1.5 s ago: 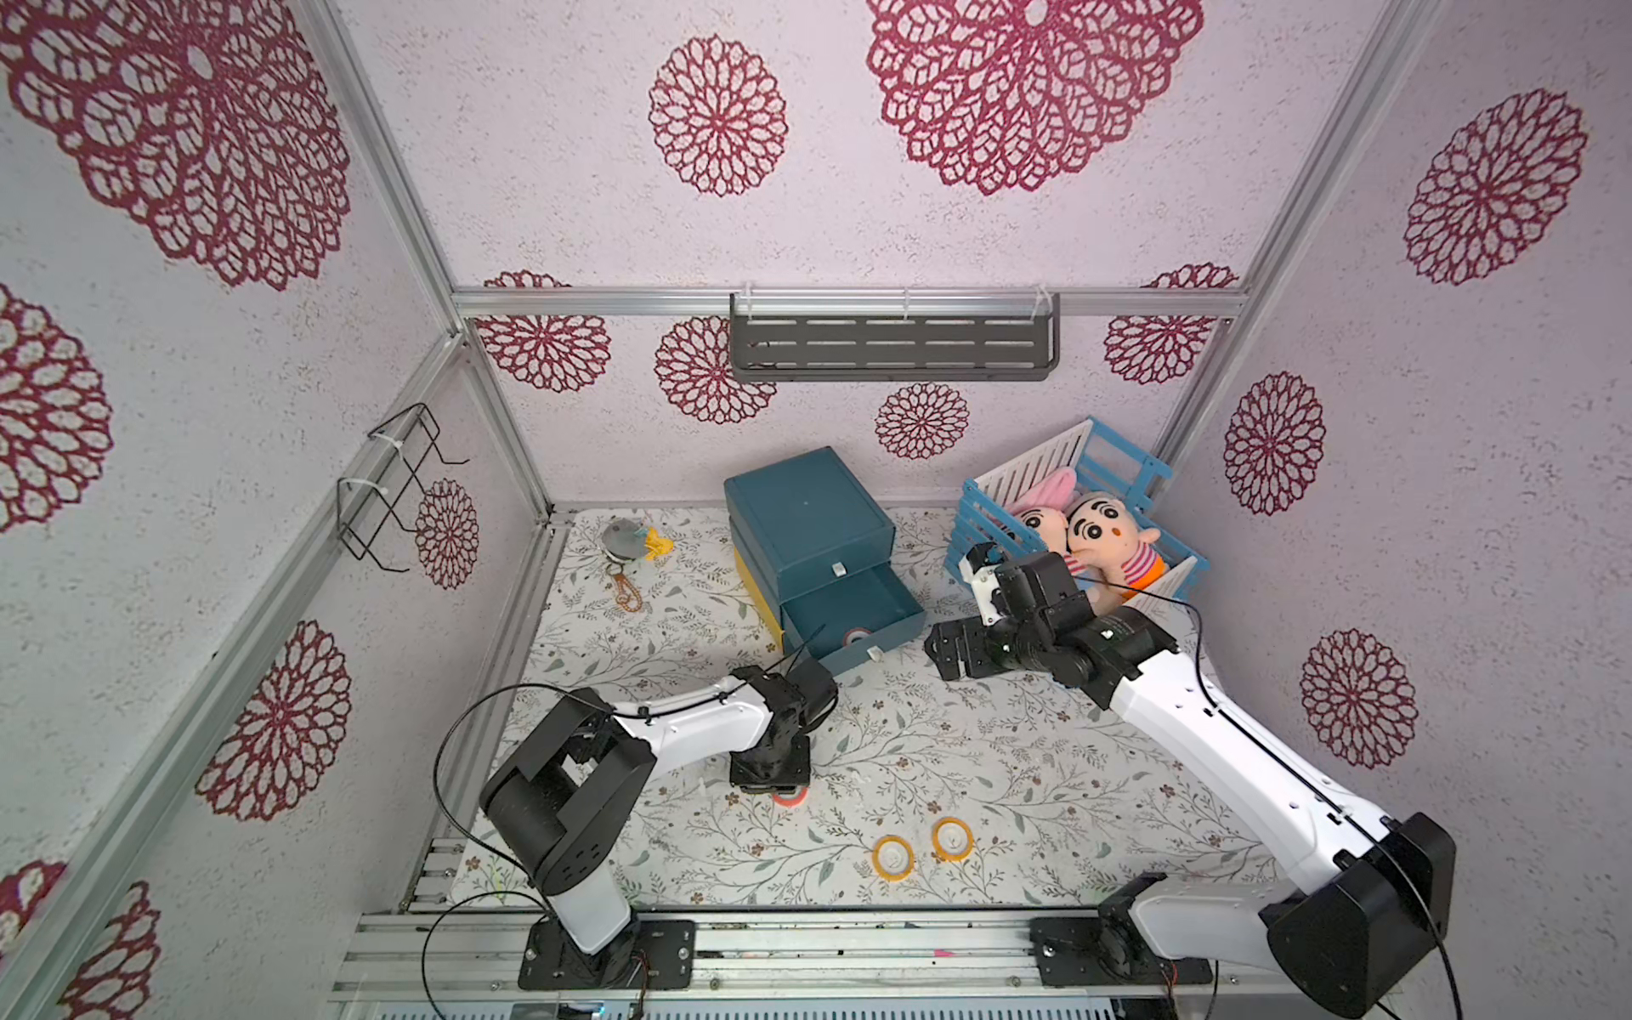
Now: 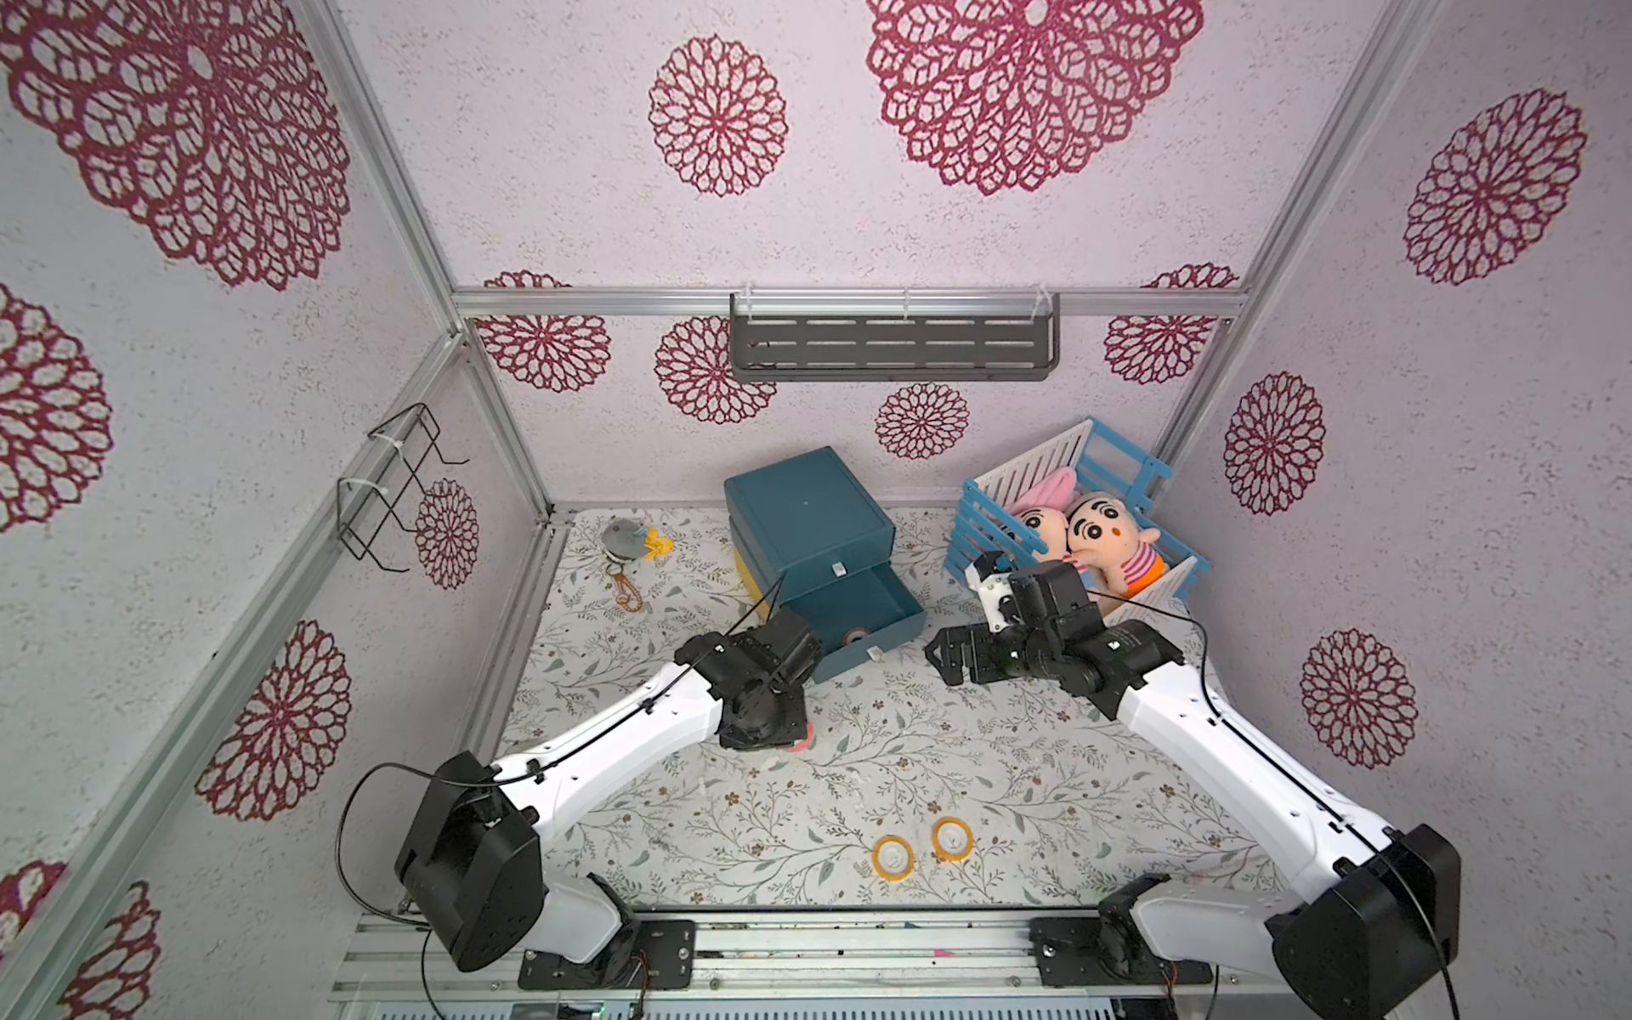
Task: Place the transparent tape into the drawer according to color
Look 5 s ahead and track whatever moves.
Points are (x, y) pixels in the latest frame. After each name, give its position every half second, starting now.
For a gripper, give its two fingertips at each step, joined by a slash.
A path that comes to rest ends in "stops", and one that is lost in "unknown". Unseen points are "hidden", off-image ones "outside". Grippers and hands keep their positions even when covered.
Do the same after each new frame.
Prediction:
red tape roll: (801, 734) (816, 679) (831, 623) (833, 623) (831, 637) (831, 637) (831, 637) (831, 637) (831, 637) (825, 627) (815, 615)
teal drawer: (854, 622) (854, 622) (854, 622) (854, 622) (854, 622) (854, 622) (854, 622) (854, 622) (852, 622) (843, 610) (833, 597)
robot's left gripper: (771, 735)/(783, 733) (783, 652)/(796, 649) (807, 615)/(819, 612) (791, 622)/(832, 614) (753, 573)/(823, 560) (721, 562)/(783, 546) (742, 550)/(782, 538) stops
robot's right gripper: (927, 652)/(987, 644) (932, 648)/(991, 641) (935, 644)/(995, 638) (935, 647)/(994, 641) (909, 671)/(965, 661) (892, 668)/(948, 655) (888, 673)/(938, 661) (871, 677)/(907, 667) (859, 665)/(893, 655) (840, 644)/(873, 633) (827, 629)/(860, 619)

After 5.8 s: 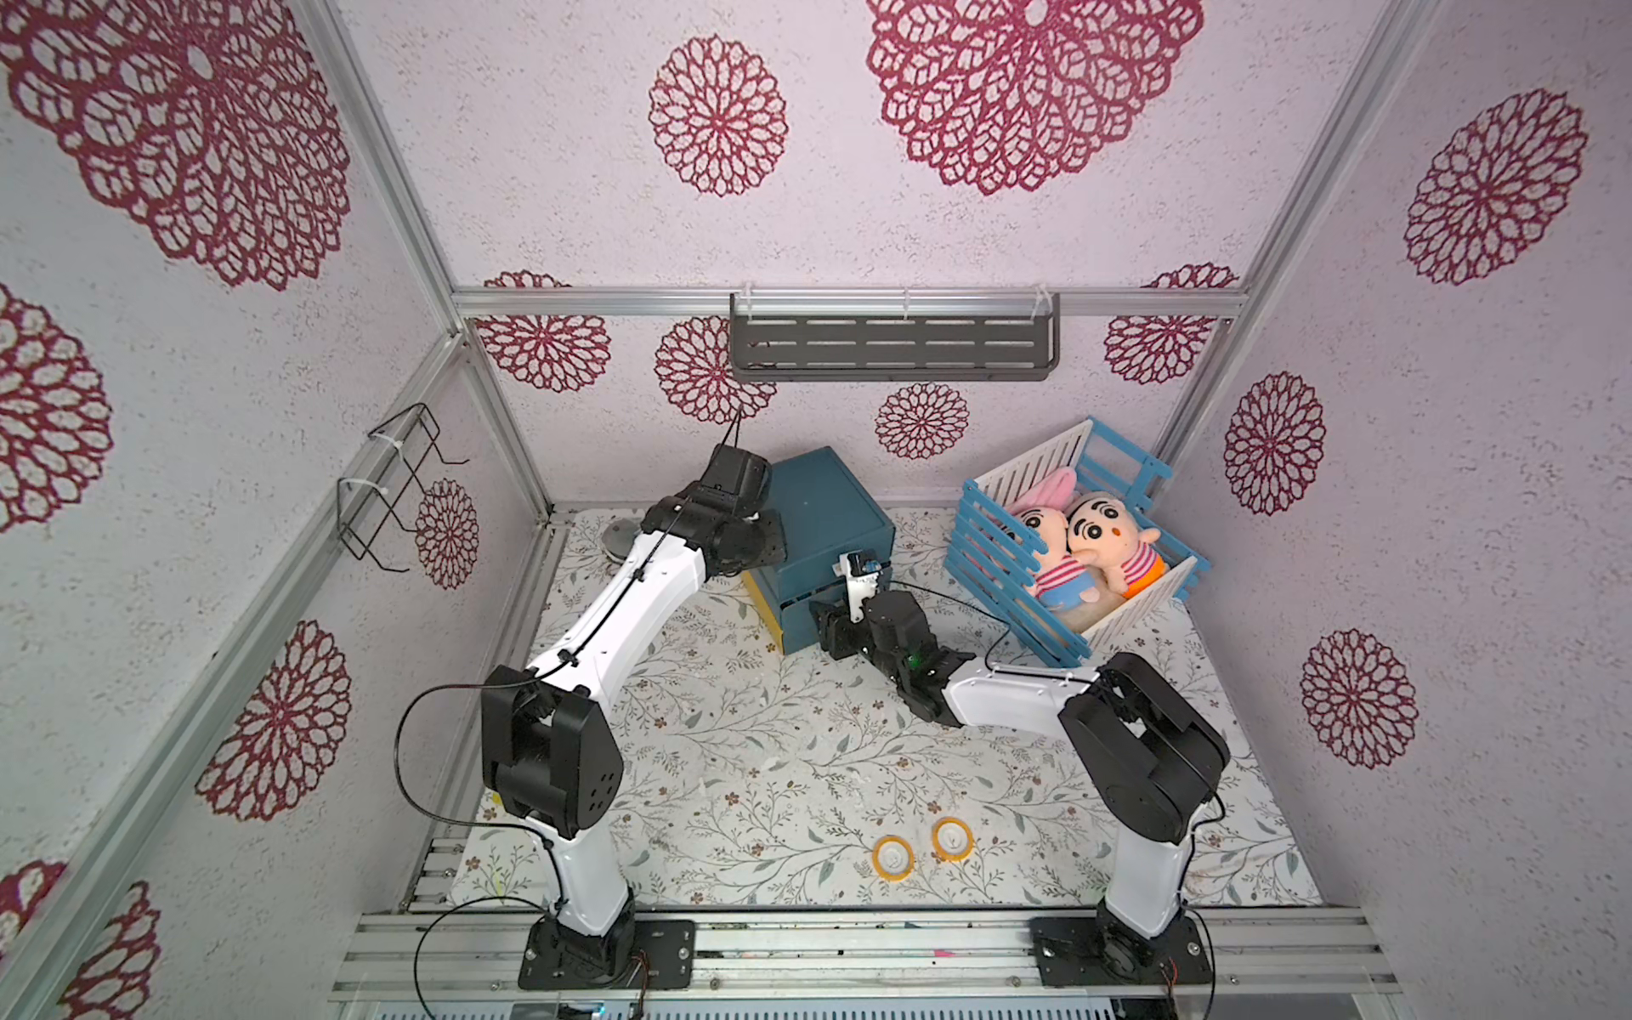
teal drawer: (819, 602) (819, 602) (819, 602) (819, 602) (819, 602) (819, 602) (819, 602) (824, 610) (838, 632) (848, 648) (849, 650)
robot's right gripper: (809, 606)/(842, 597) (803, 601)/(837, 591) (815, 639)/(849, 631) (827, 644)/(849, 651) (835, 635)/(850, 647) (834, 628)/(846, 639) (835, 620)/(844, 630) (839, 623)/(840, 625) (862, 667)/(864, 668) (866, 679)/(870, 683) (864, 660)/(898, 679)

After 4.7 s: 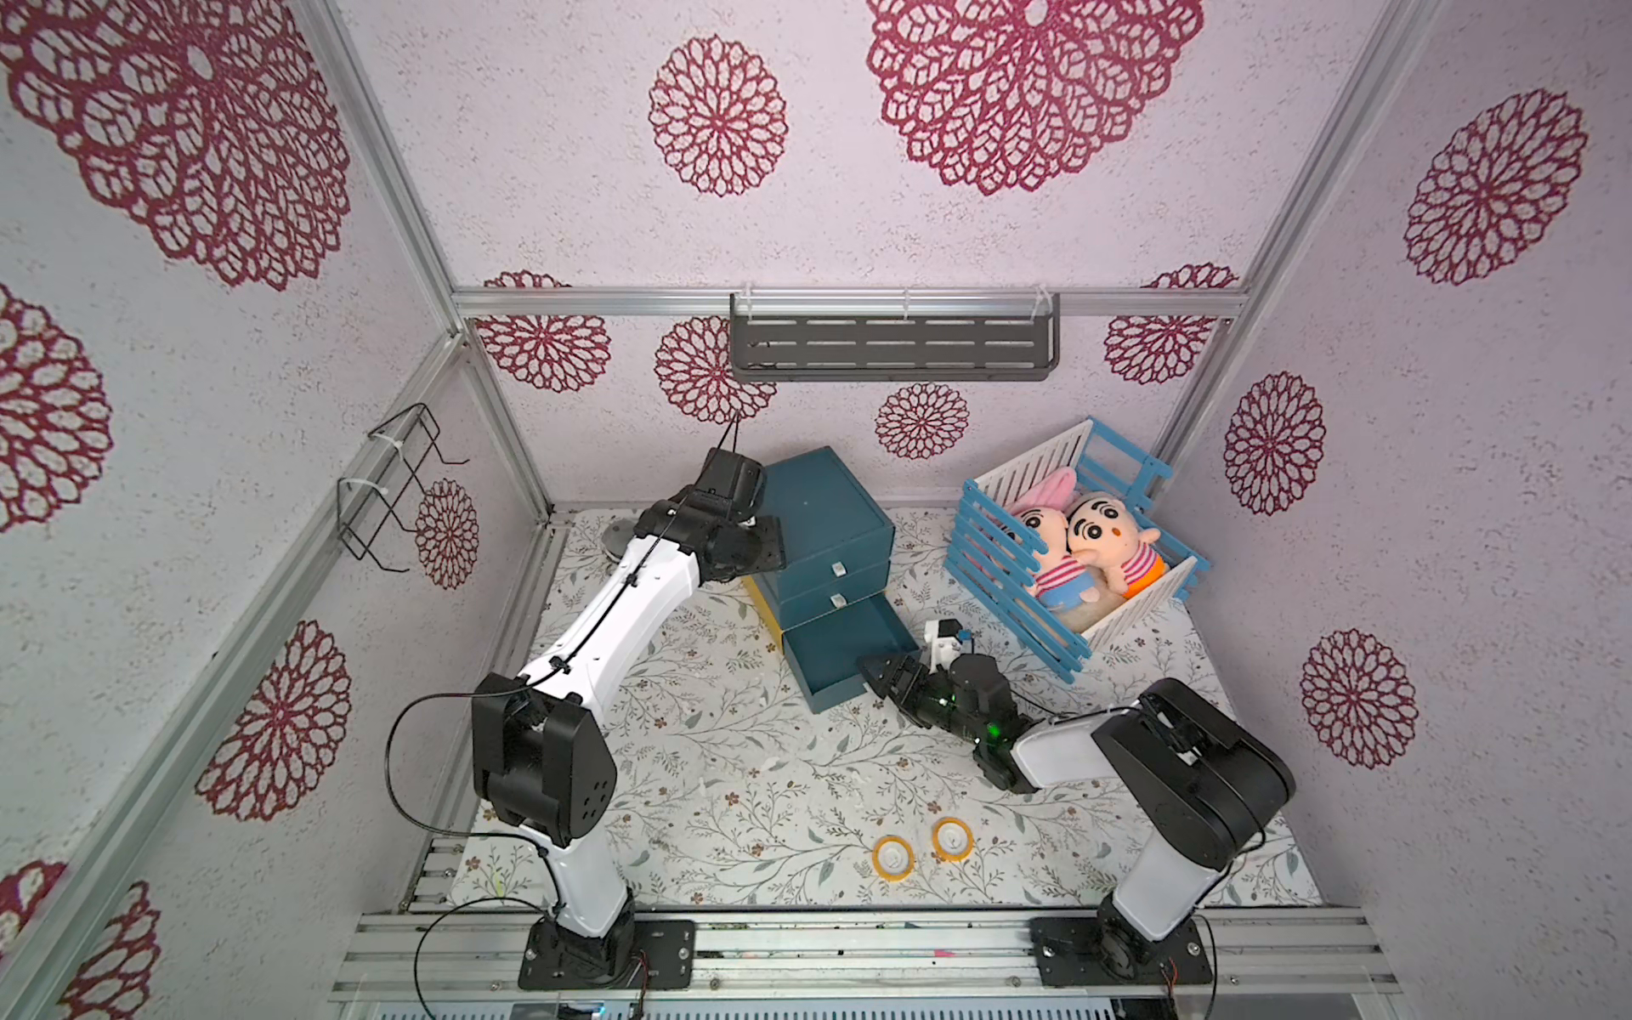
orange tape roll: (951, 836) (951, 836) (951, 836) (951, 836) (951, 836) (951, 836) (948, 839) (941, 836) (931, 816) (918, 762) (893, 692)
robot's left gripper: (744, 557)/(780, 549) (729, 566)/(785, 553) (726, 628)/(784, 609) (731, 675)/(793, 662) (727, 681)/(789, 669) (724, 683)/(787, 671) (722, 685)/(785, 674) (722, 685)/(785, 674) (721, 690)/(784, 679) stops
robot's right gripper: (857, 661)/(883, 682) (871, 668)/(914, 681) (910, 739)/(967, 738) (952, 814)/(992, 810) (959, 847)/(993, 840) (956, 840)/(982, 835) (955, 839)/(970, 835) (954, 837)/(965, 834) (943, 815)/(954, 813) (929, 761)/(940, 760) (910, 693)/(921, 692)

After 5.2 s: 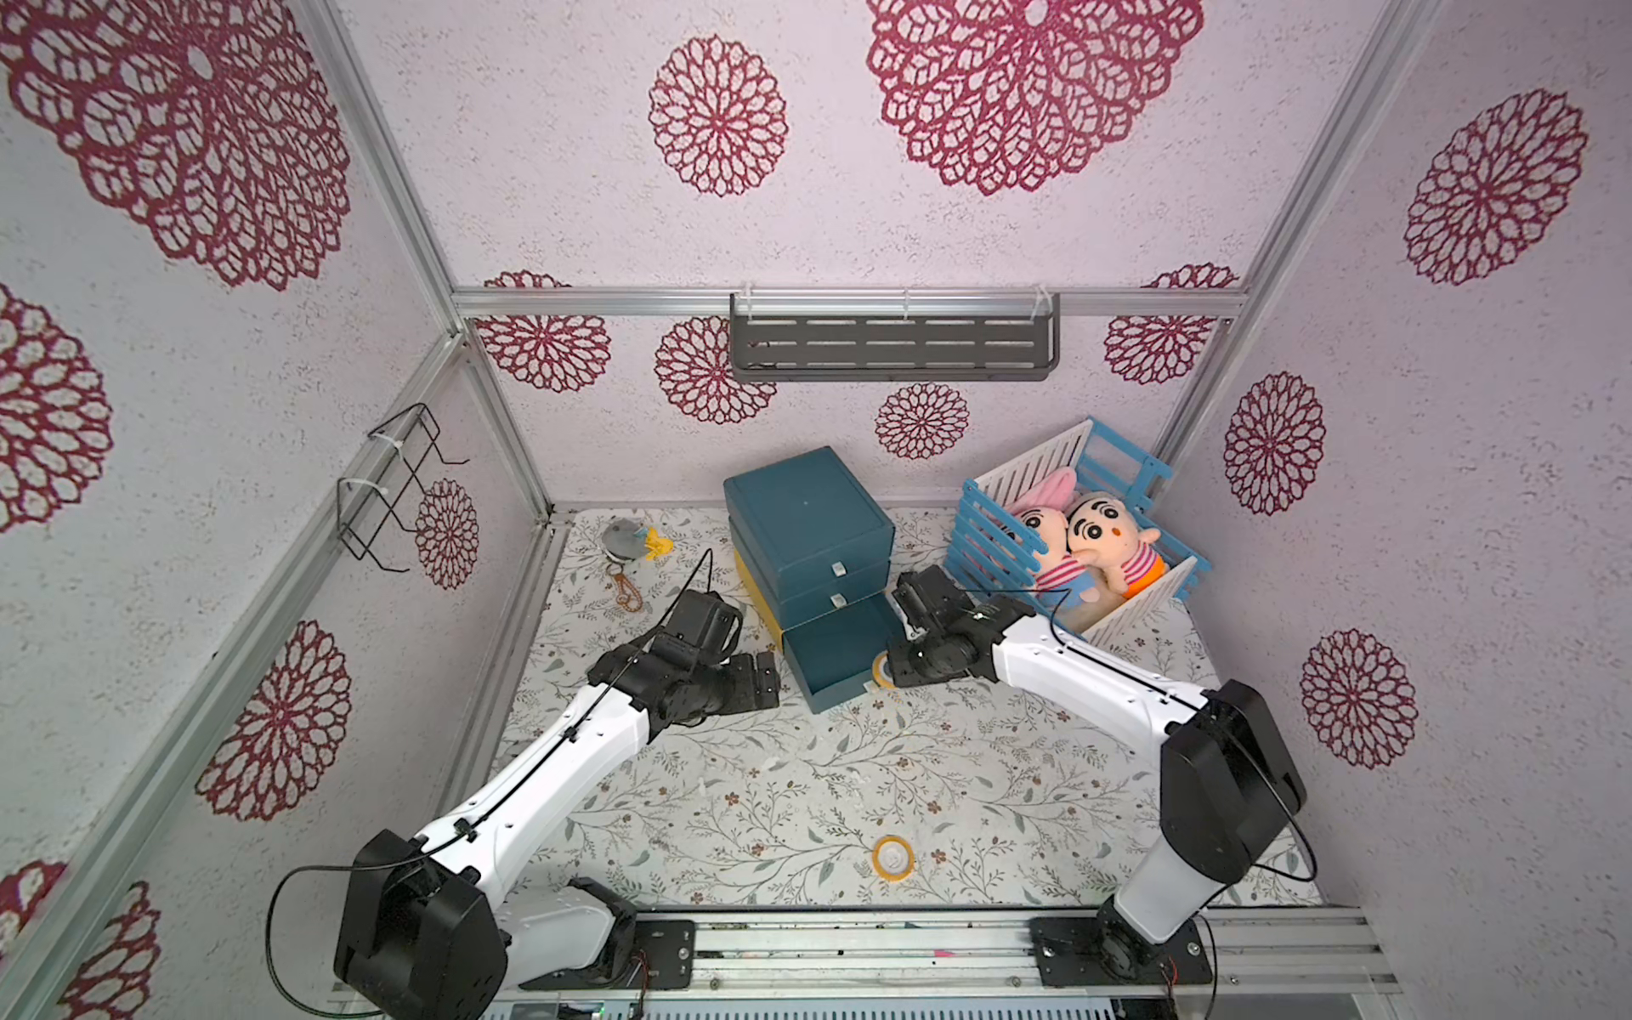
orange tape roll: (885, 668) (866, 638) (858, 651) stops
robot's left gripper: (715, 696)/(779, 685) (710, 705)/(774, 692) (719, 716)/(784, 707) (761, 743)/(827, 746) (805, 772)/(872, 788) (842, 810)/(899, 827) (855, 838)/(905, 855) (855, 847)/(896, 861) (861, 853)/(892, 864) (866, 853)/(883, 860) (867, 853)/(880, 857)
robot's right gripper: (899, 668)/(910, 666) (876, 637)/(886, 635) (862, 641)/(891, 636) (868, 637)/(925, 629) (902, 686)/(960, 681) (934, 708)/(992, 708) (940, 729)/(994, 732) stops

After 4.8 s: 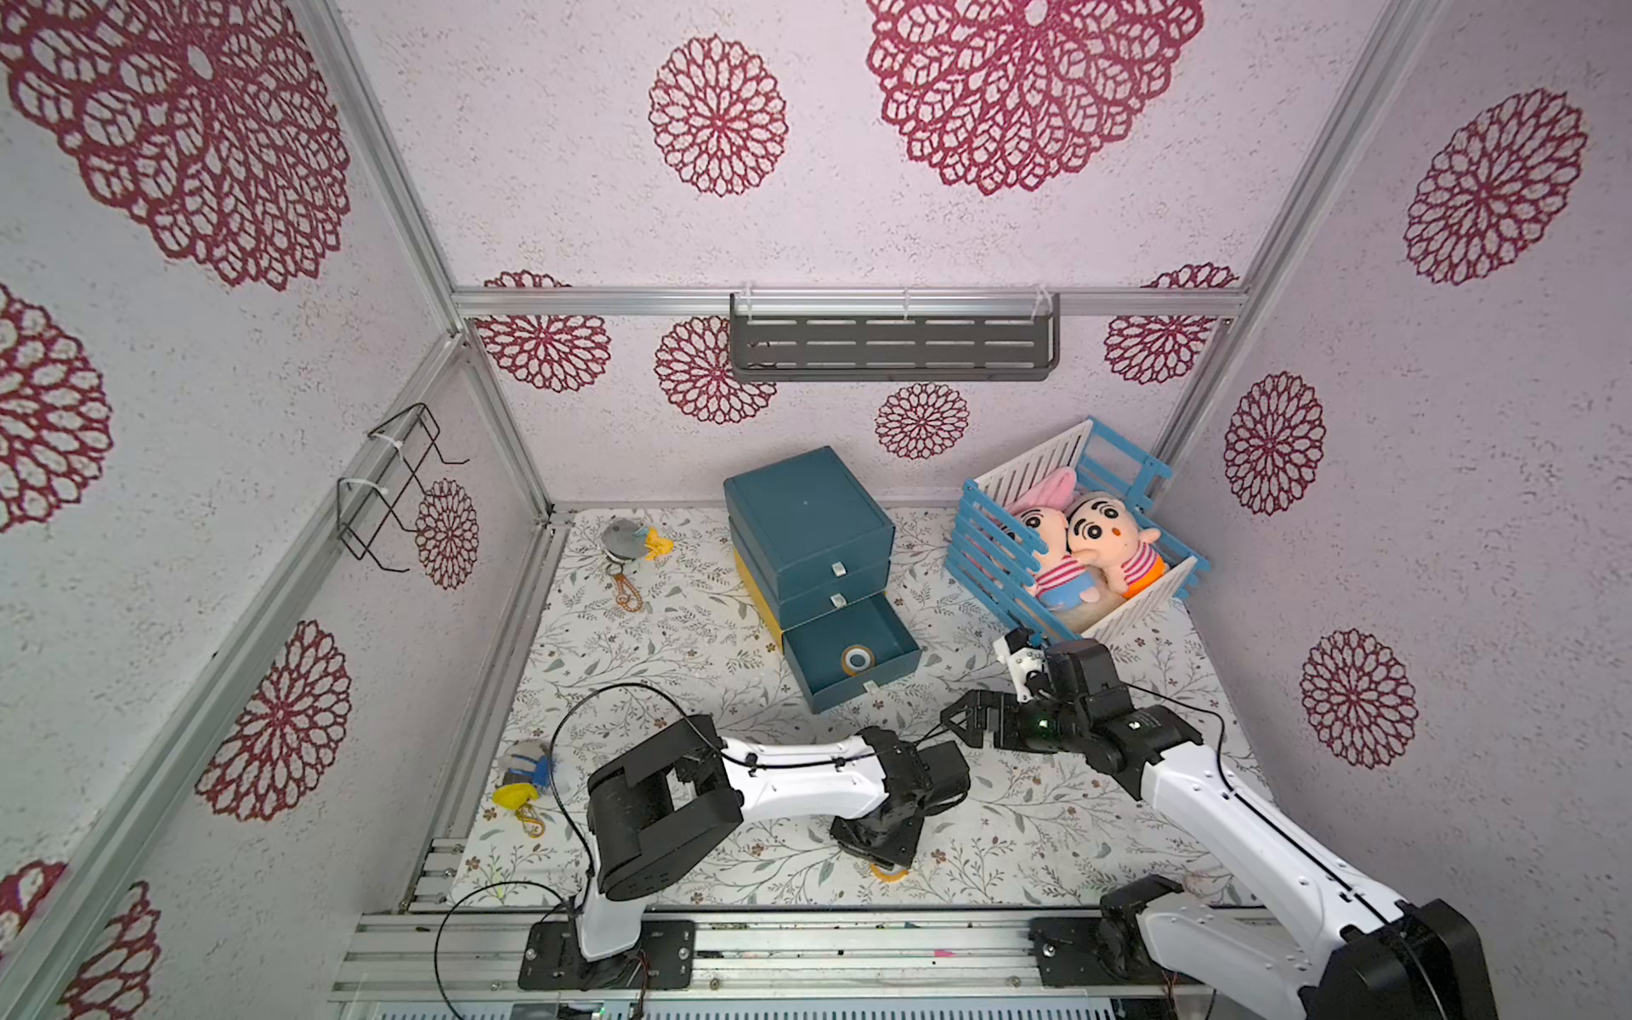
orange tape roll: (887, 864) (875, 857) (857, 811) hidden hidden hidden (824, 678) stops
robot's left gripper: (868, 854)/(880, 858) (852, 843)/(864, 847) (836, 790)/(848, 793) (827, 713)/(839, 715) (808, 652)/(820, 652) (805, 647)/(816, 647) (786, 647)/(835, 648) (759, 601)/(828, 593) (730, 556)/(792, 538) (740, 551)/(779, 539) (750, 551)/(780, 541)
robot's right gripper: (942, 717)/(992, 723) (940, 715)/(988, 721) (938, 712)/(986, 720) (935, 708)/(981, 717) (931, 710)/(977, 719) (933, 708)/(979, 718) (932, 705)/(978, 715) (905, 696)/(952, 698) (879, 691)/(929, 685) (881, 685)/(923, 678) (869, 697)/(898, 690)

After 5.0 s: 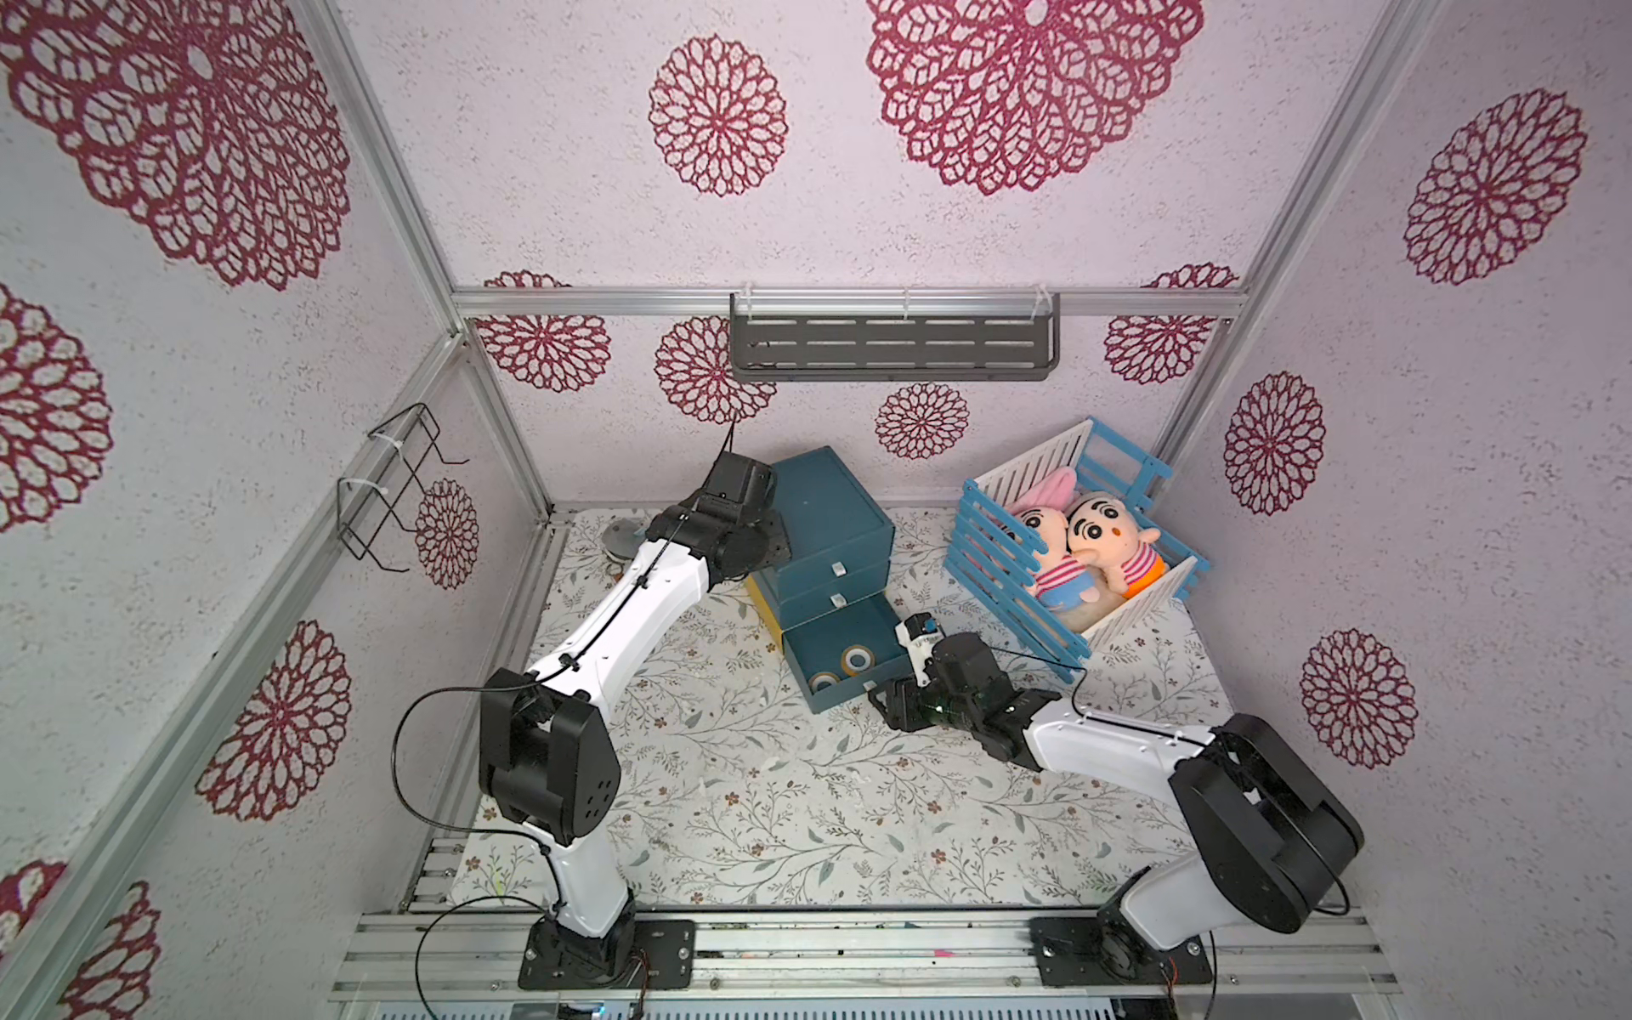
orange tape roll: (854, 658) (854, 658) (854, 655) (847, 643) (841, 635) (841, 632) (839, 627) hidden hidden hidden hidden
orange tape roll: (824, 681) (824, 681) (824, 678) (816, 666) (811, 658) (809, 655) (806, 650) hidden hidden hidden hidden
teal drawer: (849, 650) (849, 650) (849, 648) (839, 637) (834, 627) (832, 624) (826, 615) (820, 605) stops
robot's left gripper: (750, 551)/(780, 541) (752, 550)/(781, 540) (753, 550)/(781, 540) (754, 550)/(782, 541) (754, 550)/(783, 541) (755, 550)/(783, 541) (756, 550)/(784, 542) (756, 550)/(784, 542) (756, 550)/(784, 542) (724, 554)/(786, 536) (657, 626)/(725, 609)
robot's right gripper: (869, 697)/(898, 690) (861, 700)/(890, 692) (853, 680)/(882, 673) (843, 662)/(872, 655) (836, 658)/(865, 650) (838, 661)/(867, 652) (825, 642)/(854, 634) (816, 630)/(845, 622) (812, 628)/(845, 619) (843, 633)/(900, 618) (935, 633)/(997, 625)

